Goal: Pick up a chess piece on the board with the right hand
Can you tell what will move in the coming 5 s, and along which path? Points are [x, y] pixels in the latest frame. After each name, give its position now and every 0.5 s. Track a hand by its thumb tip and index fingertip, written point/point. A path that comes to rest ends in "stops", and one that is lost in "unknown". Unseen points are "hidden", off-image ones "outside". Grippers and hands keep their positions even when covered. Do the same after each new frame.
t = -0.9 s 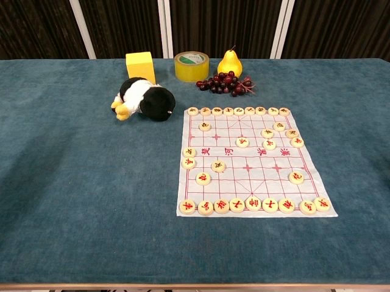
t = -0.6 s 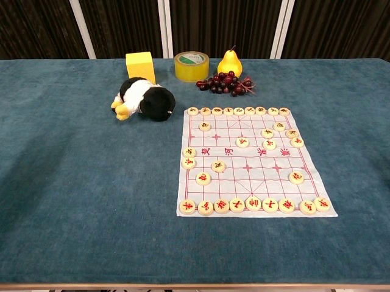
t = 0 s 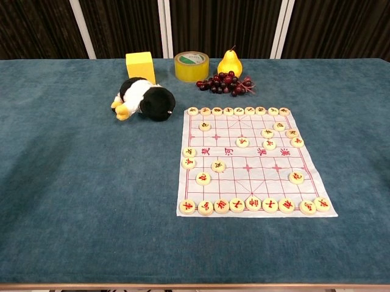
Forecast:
right robot hand: outside outside [365, 97]/[347, 51] [278, 135]/[267, 106] [256, 145]/[249, 125] [250, 145]/[245, 128] [248, 148]/[246, 133] [243, 147]/[241, 134] [245, 148]/[244, 136] [243, 150]/[243, 138] [243, 143]/[243, 131]

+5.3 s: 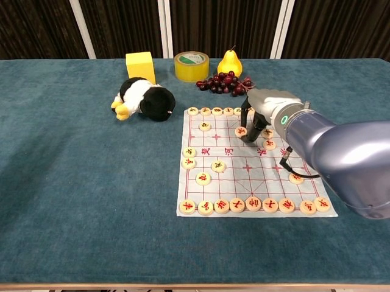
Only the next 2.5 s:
right robot hand: [243, 139]/[243, 127] [245, 140]/[245, 129] [246, 139]/[246, 127] [245, 138]/[244, 125] [241, 133]/[238, 115] [231, 114]/[223, 75]

